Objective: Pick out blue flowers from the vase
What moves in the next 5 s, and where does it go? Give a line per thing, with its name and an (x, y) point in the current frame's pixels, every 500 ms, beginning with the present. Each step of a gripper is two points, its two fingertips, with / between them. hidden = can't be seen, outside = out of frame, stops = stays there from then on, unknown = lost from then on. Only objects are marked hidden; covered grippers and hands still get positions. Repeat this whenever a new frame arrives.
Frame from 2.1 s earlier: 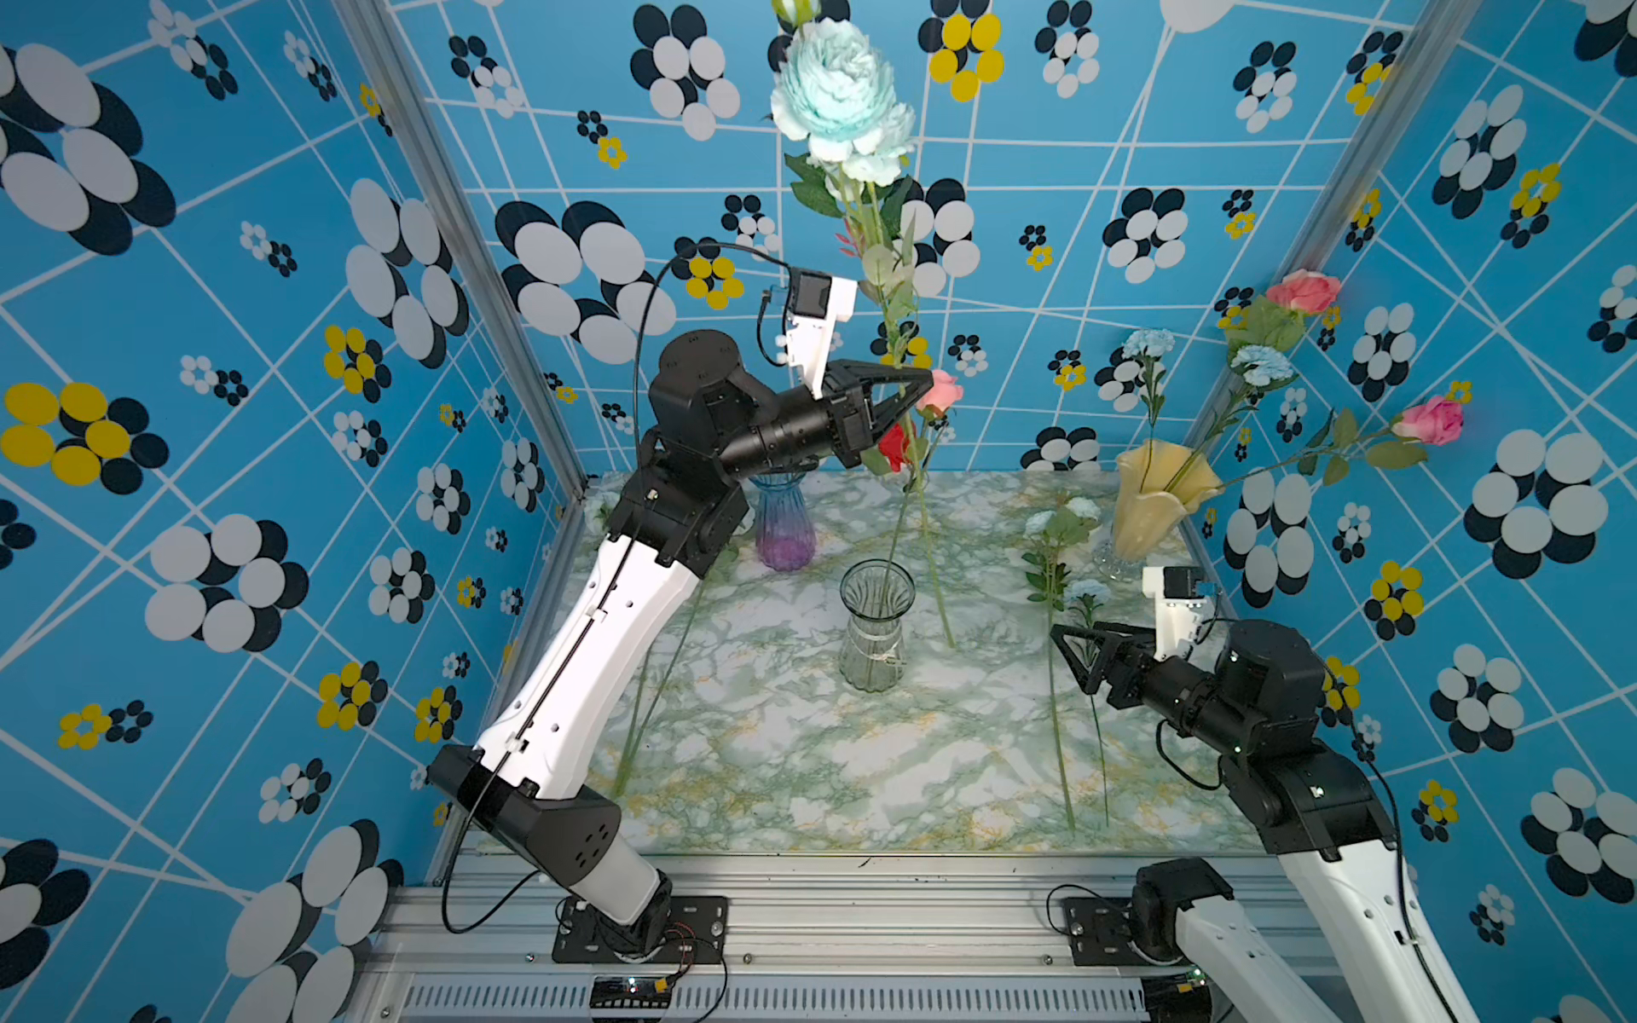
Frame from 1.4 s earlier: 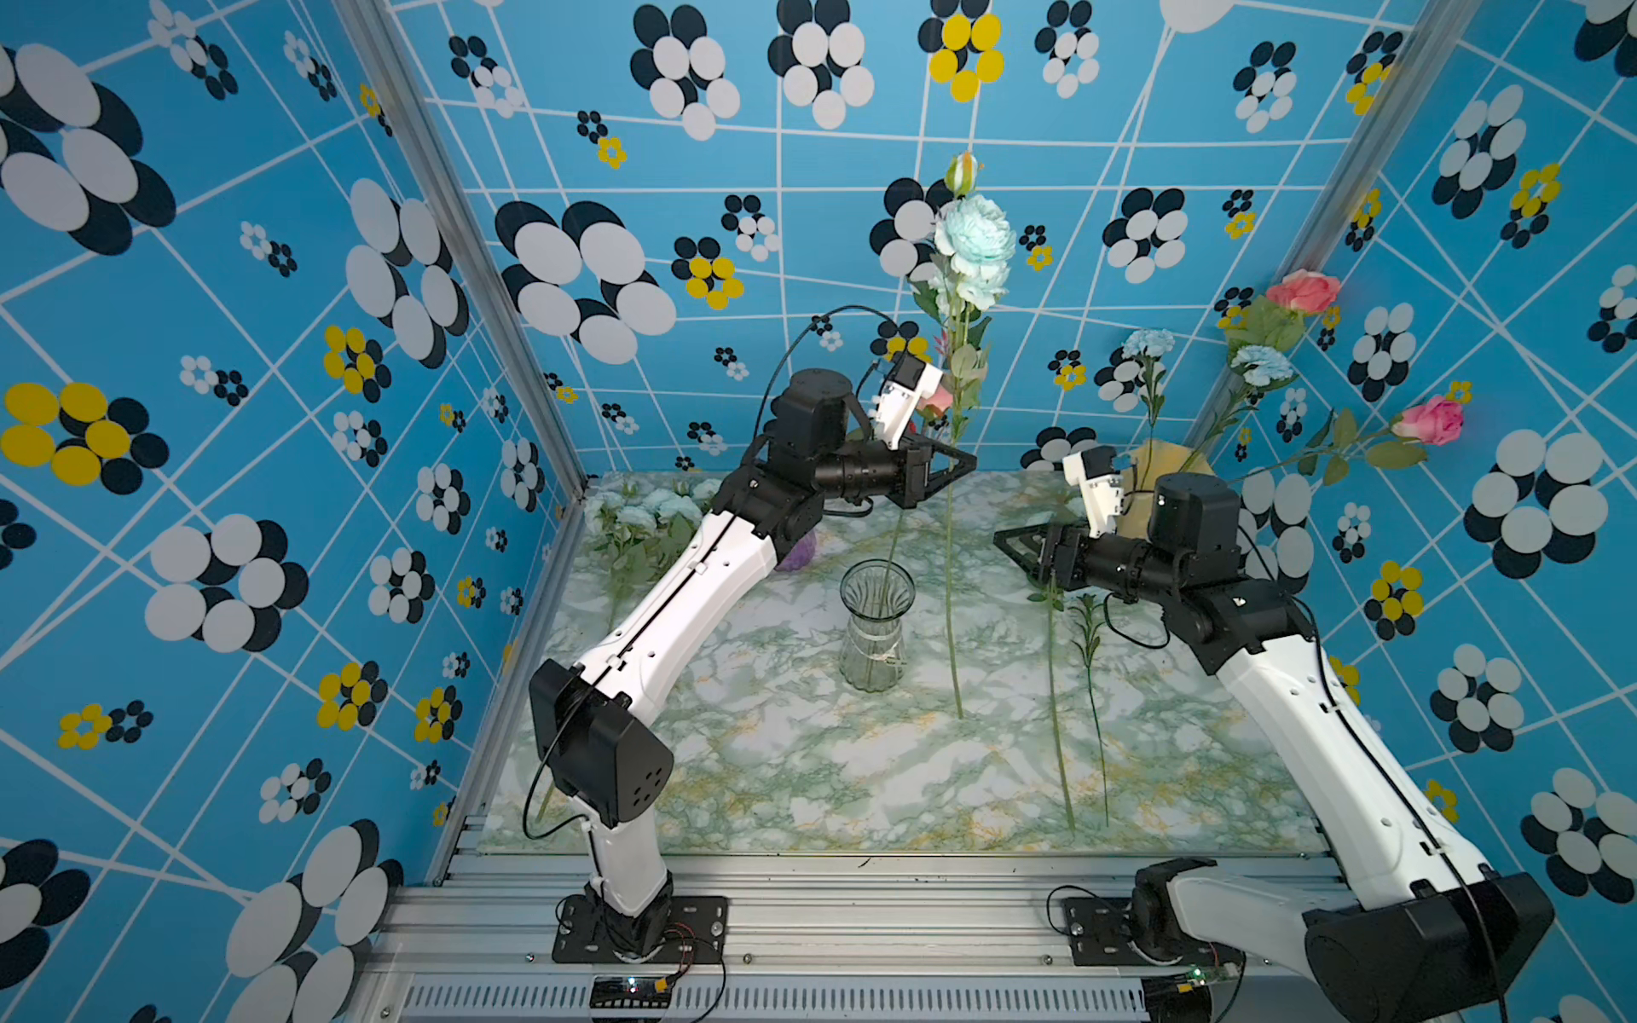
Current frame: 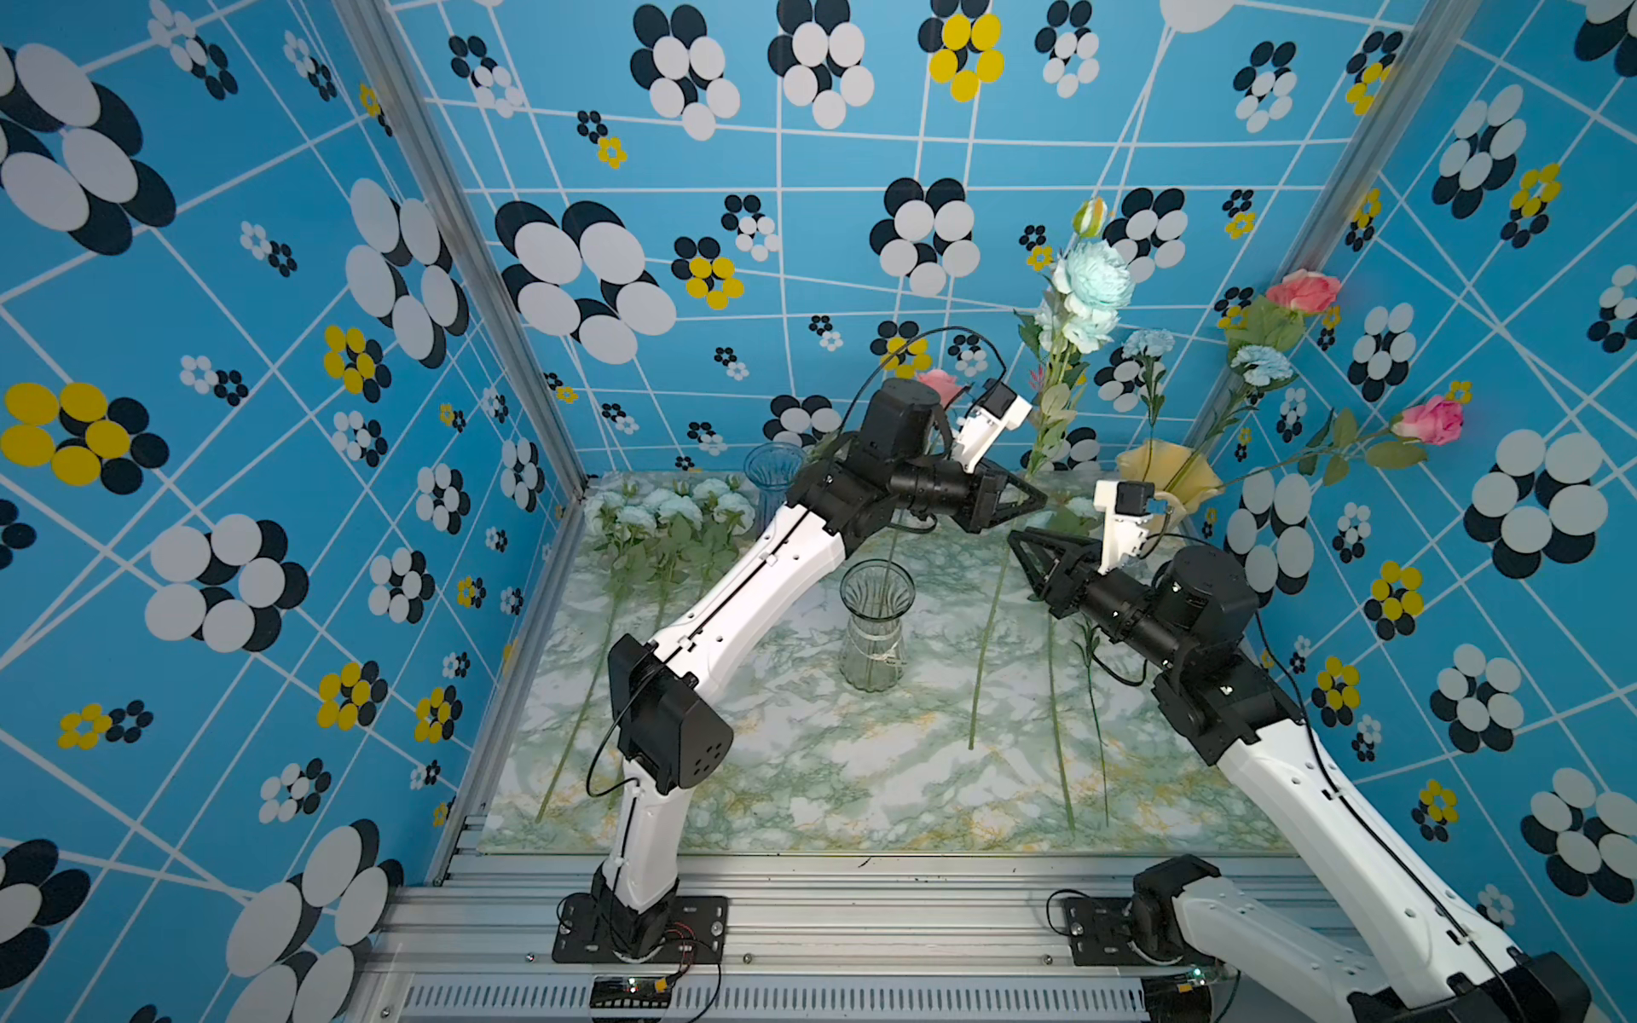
pale blue rose stem: (1049, 417) (1051, 419) (1051, 419) (1059, 440) (1067, 460) (1043, 515) (1027, 555) (1019, 586) (1009, 609) stops
robot's left gripper: (1044, 499)/(1046, 500) (1046, 504)/(1048, 506) (1047, 506)/(1050, 507) (1036, 504)/(1057, 520) (975, 494)/(1010, 531) (819, 511)/(866, 525) (790, 499)/(837, 507) (796, 503)/(841, 510) (799, 506)/(843, 513) (800, 504)/(846, 511) (815, 528)/(869, 539)
robot's right gripper: (1010, 535)/(1024, 532) (1006, 528)/(1013, 527) (997, 527)/(1004, 526) (1002, 536)/(1004, 536) (1034, 554)/(1036, 554) (1035, 585)/(1038, 585) (1020, 600)/(1022, 601) (1014, 629)/(1016, 630) (1015, 640)/(1020, 640) (1016, 643)/(1031, 644) (1012, 604)/(1040, 605)

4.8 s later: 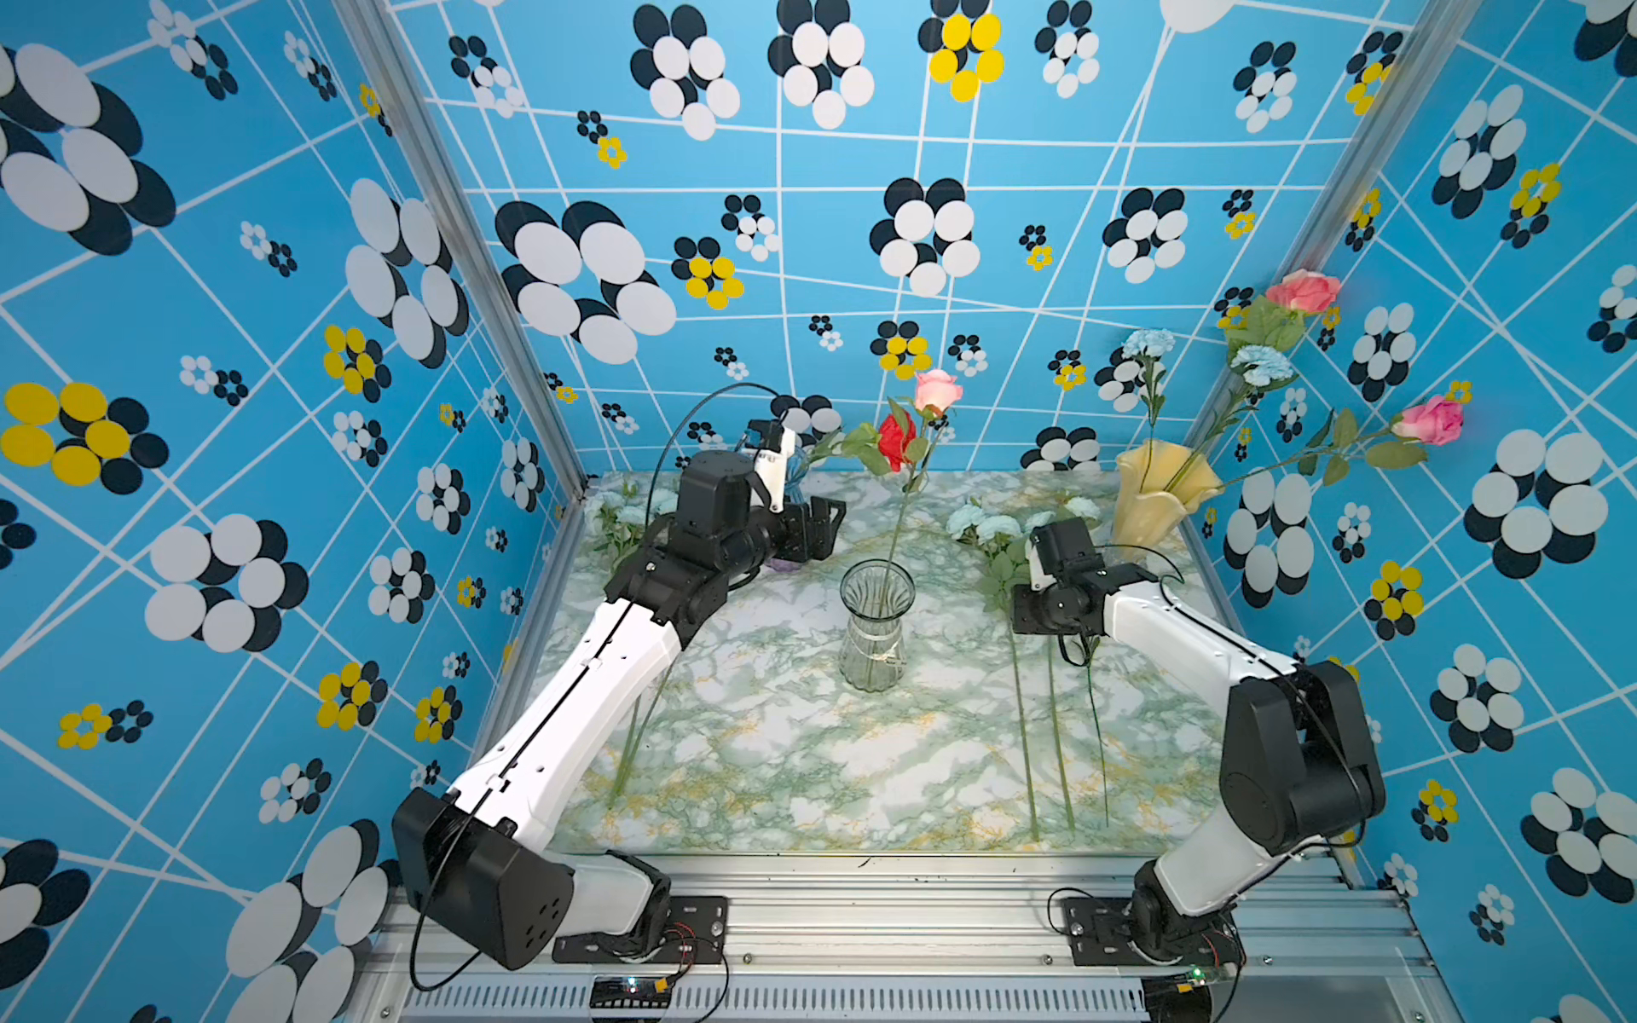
clear glass vase: (875, 624) (875, 624) (875, 624) (875, 625) (859, 616) (815, 603) (772, 592) (737, 581) stops
light pink rose: (916, 471) (916, 471) (916, 471) (913, 471) (964, 530) (936, 589) (862, 575) (811, 532) (810, 498) (814, 483) (816, 486)
robot's left gripper: (793, 502)/(845, 509) (816, 570)/(868, 584) (843, 567)/(884, 580) (840, 593)/(860, 600) (848, 591)/(855, 593) (794, 589)/(801, 589) (726, 573)/(732, 571) (711, 562)/(717, 560) (685, 558)/(717, 550) (721, 548)/(782, 563) (941, 555)/(991, 593)
robot's right gripper: (1013, 615)/(1039, 616) (1007, 609)/(1052, 607) (998, 596)/(1043, 592) (998, 595)/(1042, 592) (998, 595)/(1042, 592) (996, 598)/(1040, 595) (994, 601)/(1037, 597) (993, 602)/(1036, 599) (992, 603)/(1036, 599) (1012, 590)/(1056, 586) (1111, 552)/(1155, 558)

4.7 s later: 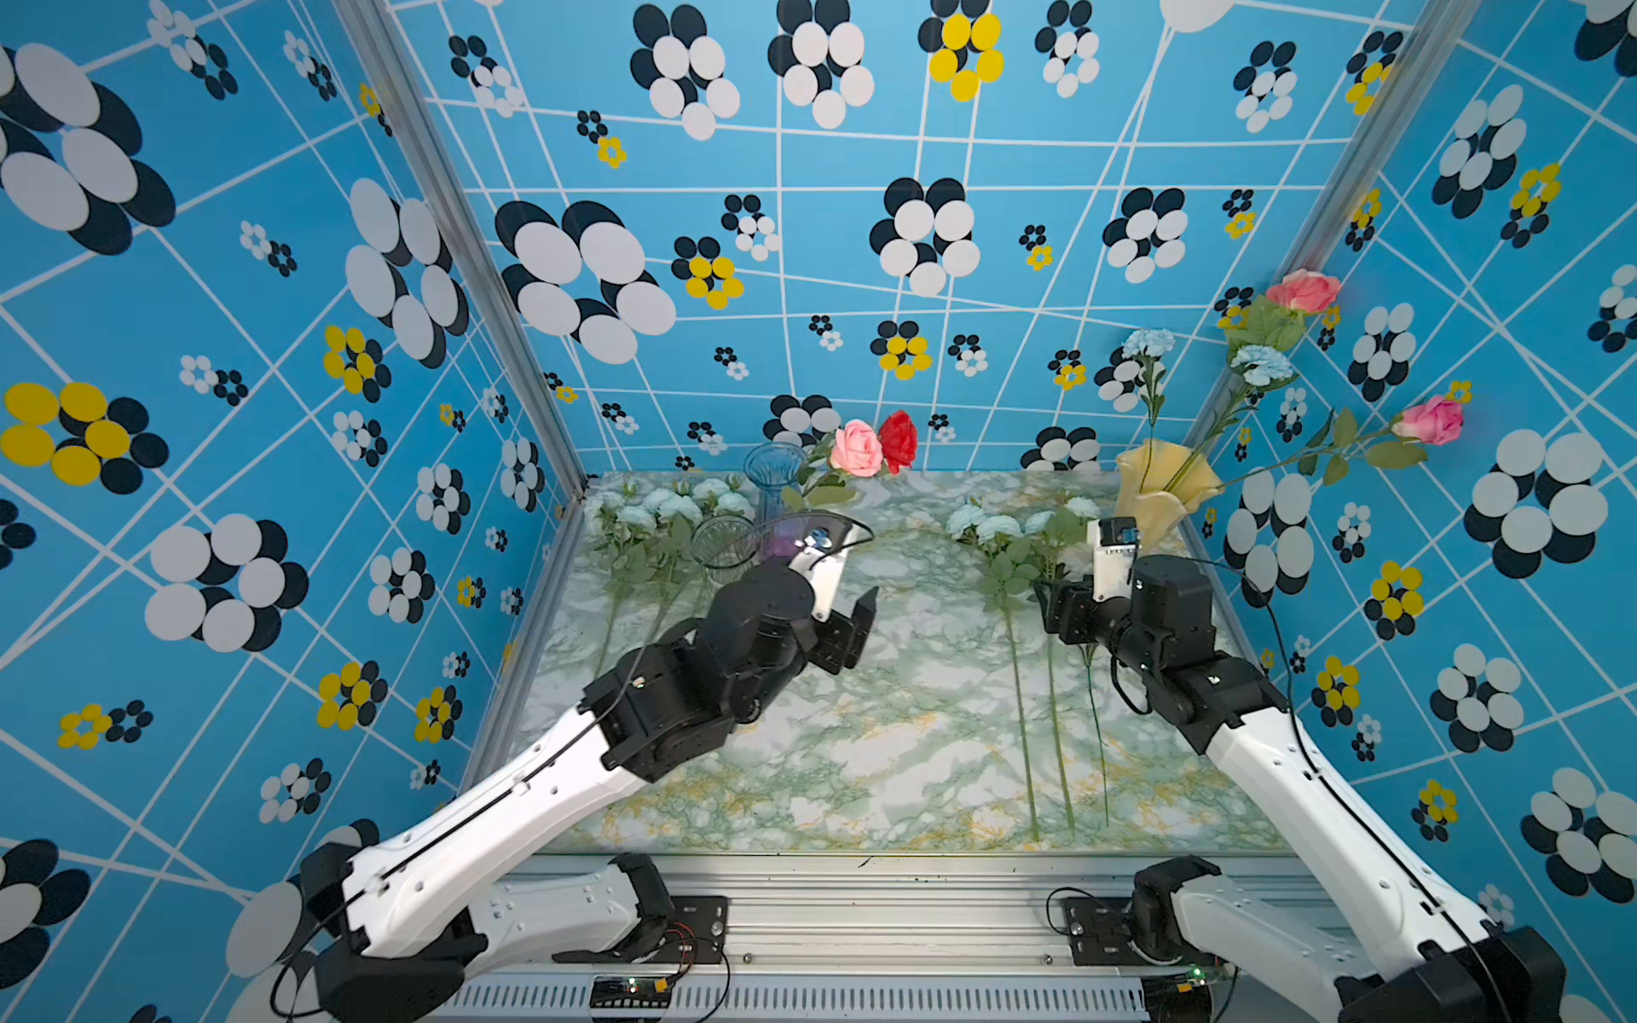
yellow fluted vase: (1154, 501) (1154, 501) (1154, 501) (1154, 501) (1154, 501) (1149, 499) (1143, 499) (1142, 503) (1150, 522) (1143, 529) (1076, 564)
blue carnation: (1149, 402) (1149, 402) (1149, 402) (1149, 402) (1149, 402) (1140, 399) (1122, 406) (1111, 415) (1114, 428) (1105, 429) (1025, 464)
blue carnation: (1223, 419) (1223, 419) (1223, 419) (1223, 419) (1223, 419) (1214, 413) (1189, 407) (1178, 410) (1184, 423) (1179, 420) (1101, 451)
coral rose: (1253, 358) (1253, 358) (1253, 358) (1253, 358) (1253, 358) (1245, 354) (1215, 346) (1184, 344) (1185, 357) (1181, 348) (1097, 377)
deep pink rose: (1345, 453) (1345, 453) (1345, 453) (1345, 453) (1345, 450) (1339, 444) (1323, 428) (1319, 424) (1334, 430) (1344, 435) (1259, 460)
robot's left gripper: (818, 562)/(875, 592) (973, 560)/(1019, 598) (955, 578)/(997, 609) (964, 585)/(1006, 617) (958, 582)/(1000, 611) (957, 585)/(999, 614) (960, 584)/(1001, 613) (961, 586)/(1002, 615) (960, 586)/(1001, 614) (951, 583)/(992, 609) (897, 566)/(940, 584)
robot's right gripper: (1037, 583)/(1084, 580) (1150, 528)/(1194, 539) (1203, 503)/(1246, 519) (1202, 484)/(1233, 504) (1190, 480)/(1219, 497) (1179, 484)/(1206, 498) (1178, 484)/(1187, 489) (1179, 485)/(1188, 490) (1189, 505)/(1198, 510) (1203, 491)/(1213, 497) (1122, 525)/(1130, 529)

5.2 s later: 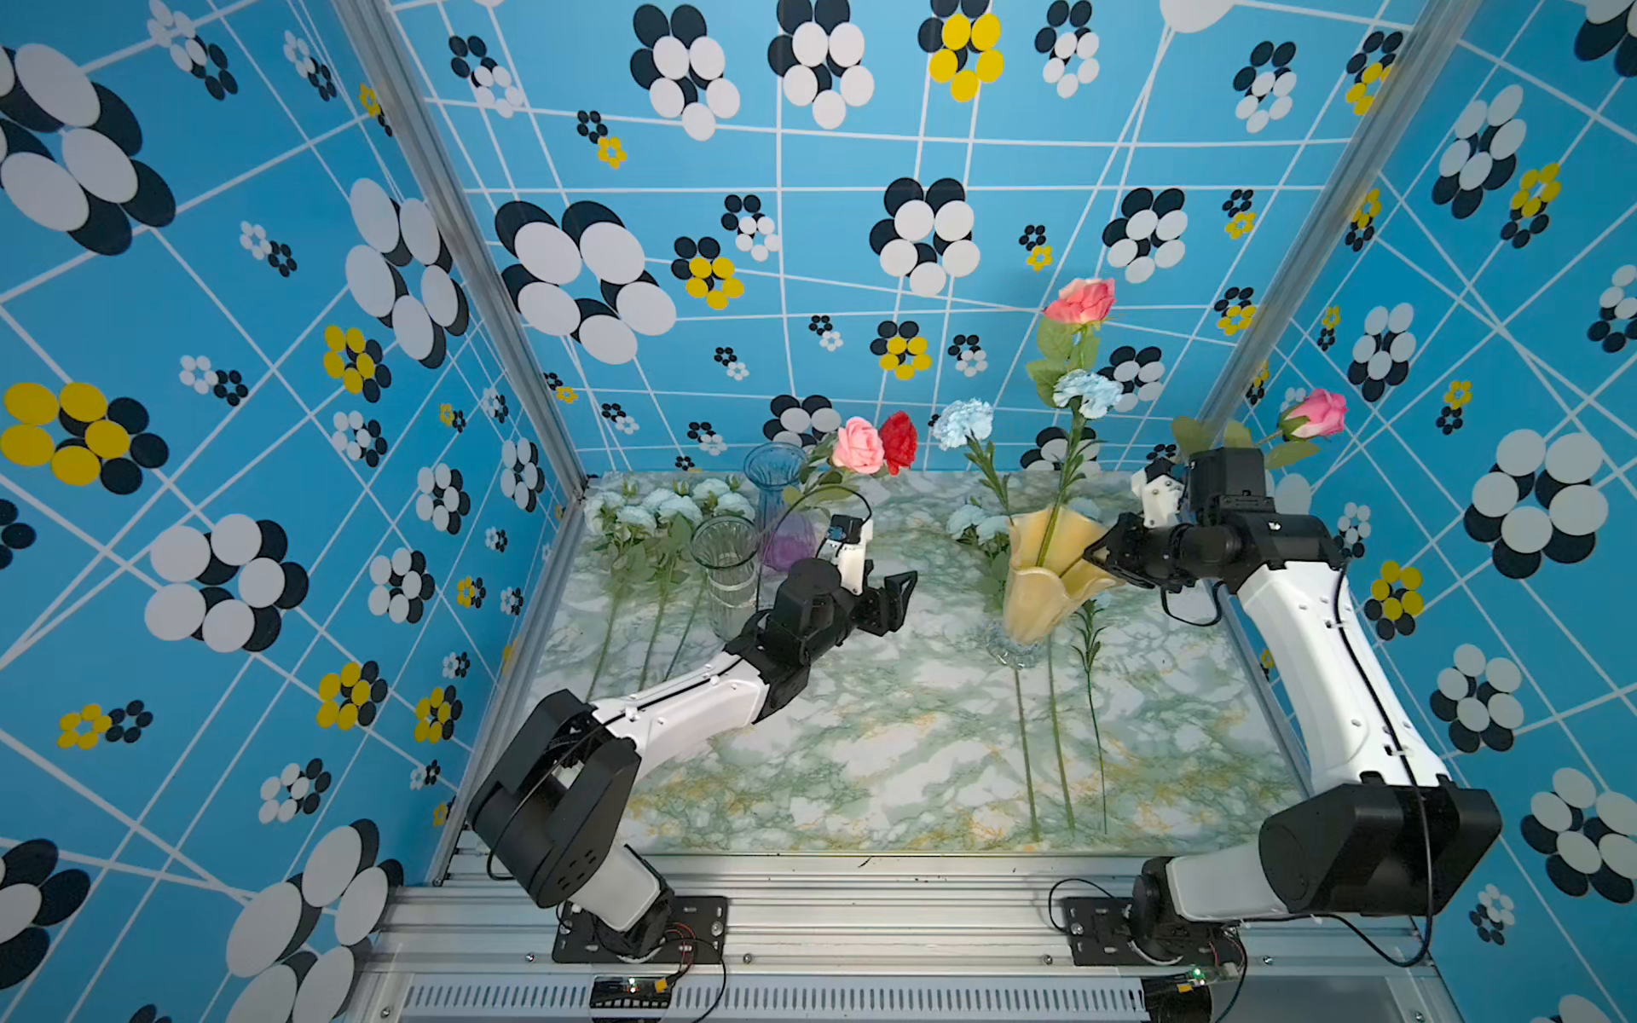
yellow fluted vase: (1049, 578) (996, 632) (991, 647) (989, 654) stops
blue carnation: (992, 478) (923, 560) (916, 585) (913, 597) (912, 607) (918, 609) (928, 607) (933, 591) (936, 569) stops
blue carnation: (1069, 463) (992, 522) (981, 539) (973, 548) stops
coral rose: (1064, 389) (967, 448) (947, 467) (935, 479) (928, 487) (936, 483) stops
deep pink rose: (1225, 471) (1145, 503) (1119, 509) (1091, 509) (1072, 509) (1084, 509) (1082, 509) (1084, 510) stops
robot's left gripper: (875, 564)/(916, 576) (863, 562)/(904, 570) (861, 560)/(902, 568) (860, 563)/(900, 571) (850, 566)/(891, 573) (880, 621)/(919, 636) (890, 618)/(923, 632) (886, 605)/(919, 616) (881, 601)/(914, 612) (867, 604)/(900, 615) (852, 612)/(888, 623)
robot's right gripper: (1086, 553)/(1094, 556) (1028, 604)/(1037, 606) (1030, 635)/(1039, 636) (1023, 632)/(1036, 634) (1045, 562)/(1075, 563) (1047, 604)/(1060, 599) (1007, 620)/(1014, 616) (940, 634)/(952, 626) (948, 609)/(957, 604) (963, 606)/(974, 600) (961, 611)/(971, 605)

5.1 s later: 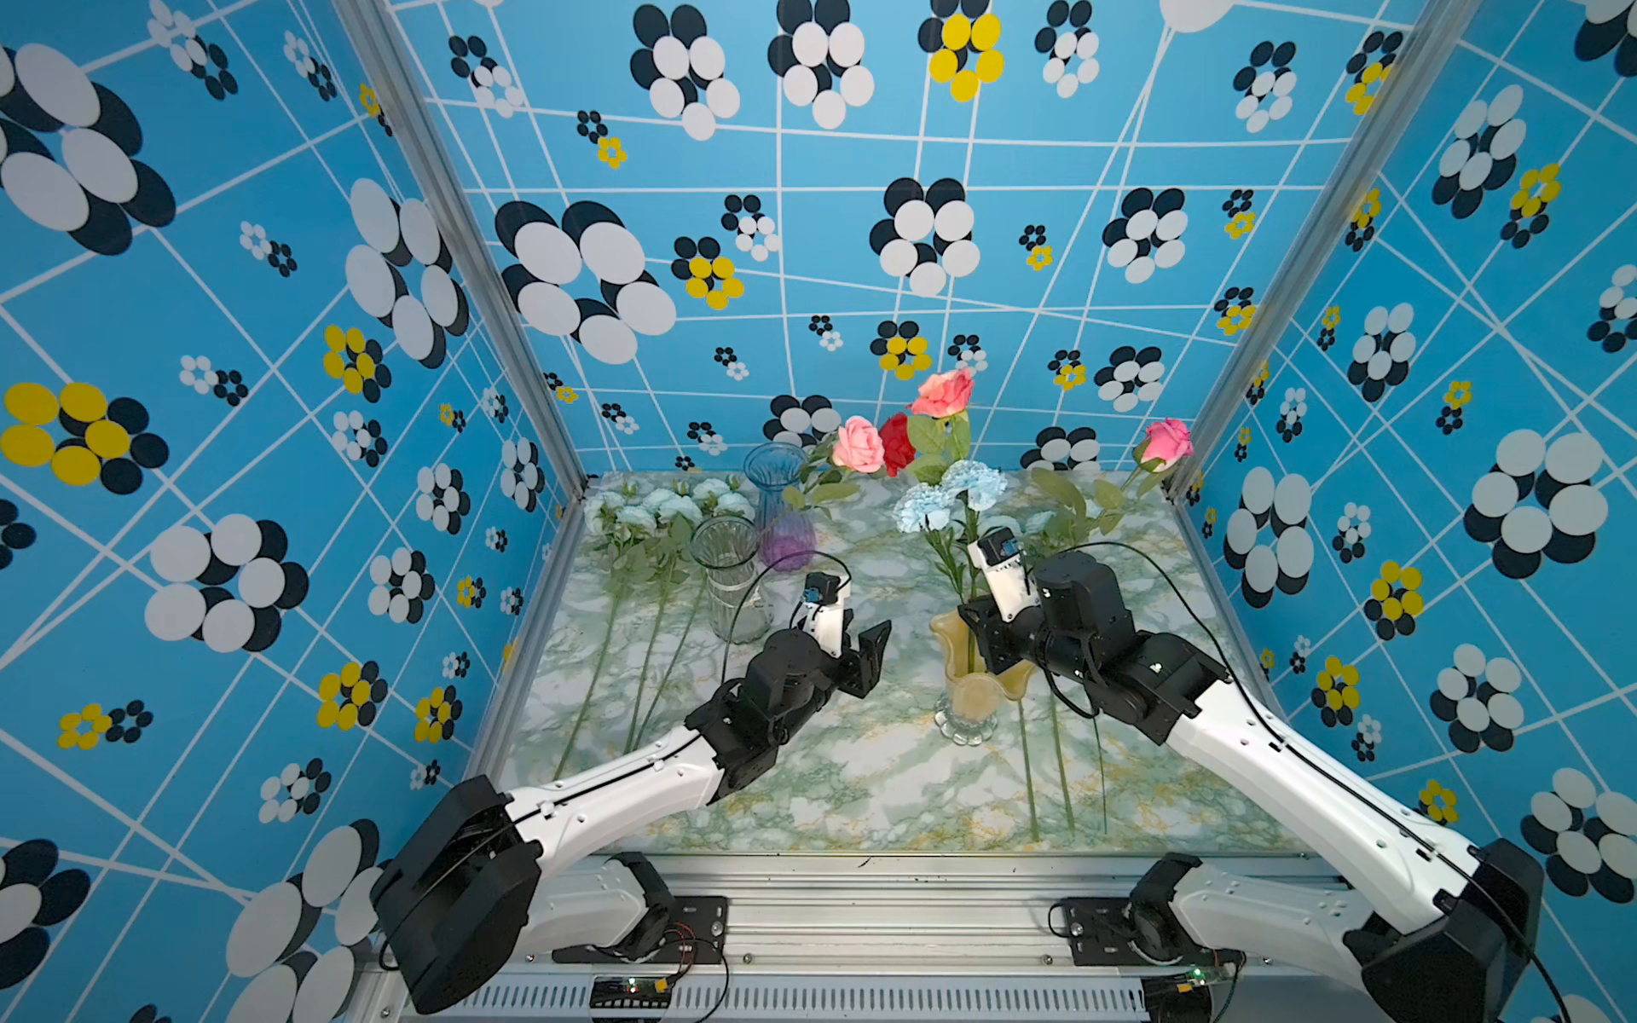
blue carnation: (944, 563) (942, 561) (941, 560) (941, 560) (942, 560) (944, 560) (944, 560) (945, 559) (949, 555) (951, 543) (950, 493)
robot's left gripper: (853, 613)/(890, 625) (855, 614)/(892, 626) (855, 614)/(892, 627) (856, 613)/(894, 628) (901, 583)/(938, 599) (934, 589)/(964, 599) (954, 592)/(970, 598) (958, 589)/(967, 592) (962, 587)/(966, 588) (964, 583)/(965, 584) (968, 545)/(970, 545)
robot's right gripper: (960, 610)/(970, 604) (962, 610)/(971, 606) (963, 611)/(966, 609) (969, 603)/(970, 603) (984, 605)/(985, 604) (1000, 606)/(1002, 605) (976, 619)/(983, 616) stops

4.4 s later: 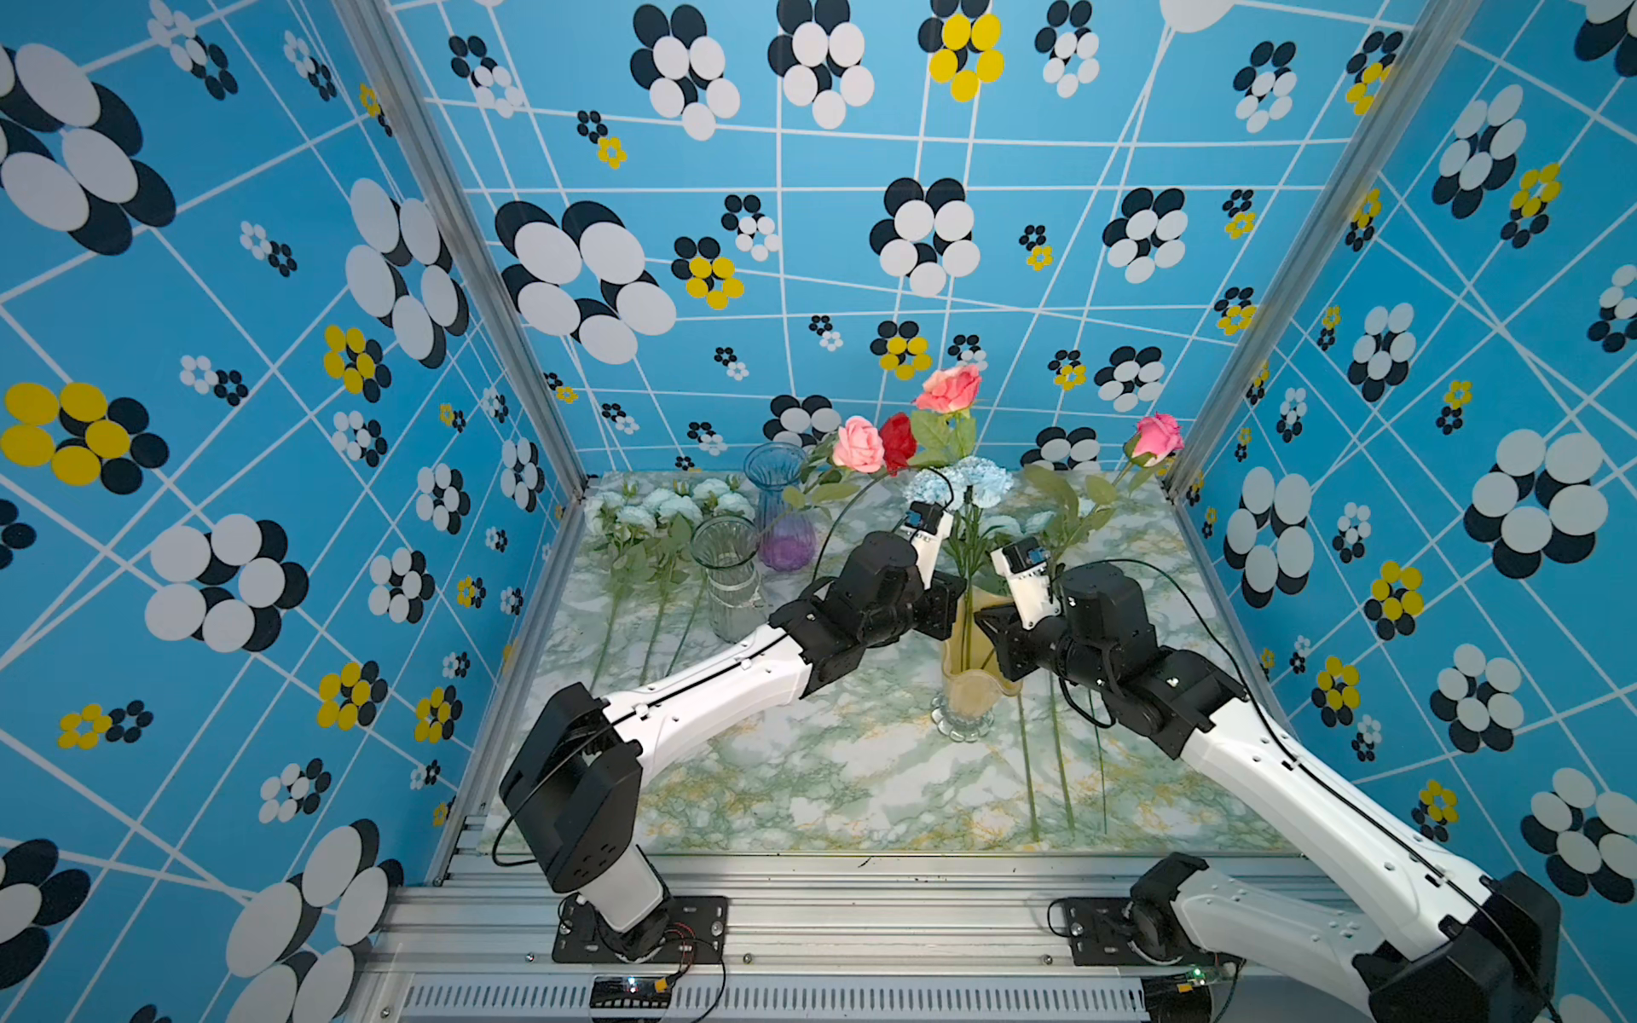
blue carnation: (952, 552) (951, 503) (950, 454) (923, 424) (895, 462) (911, 521) (913, 520) (915, 520) (945, 503) (994, 476) (1112, 467)
robot's left gripper: (964, 584)/(965, 584) (967, 557)/(969, 557) (969, 507)/(971, 508) (955, 467)/(956, 468) (897, 532)/(899, 533) (918, 587)/(920, 588) (919, 583)/(920, 584) (916, 582)/(918, 583) (878, 586)/(913, 614) (812, 570)/(869, 598) (812, 565)/(872, 592)
robot's right gripper: (976, 617)/(983, 614) (979, 613)/(987, 610) (980, 610)/(999, 601) (973, 611)/(999, 597) (958, 620)/(977, 600) (909, 633)/(923, 612) (910, 620)/(919, 608) (909, 608)/(910, 607) (913, 608)/(913, 607) (958, 583)/(959, 583) (1058, 570)/(1059, 570)

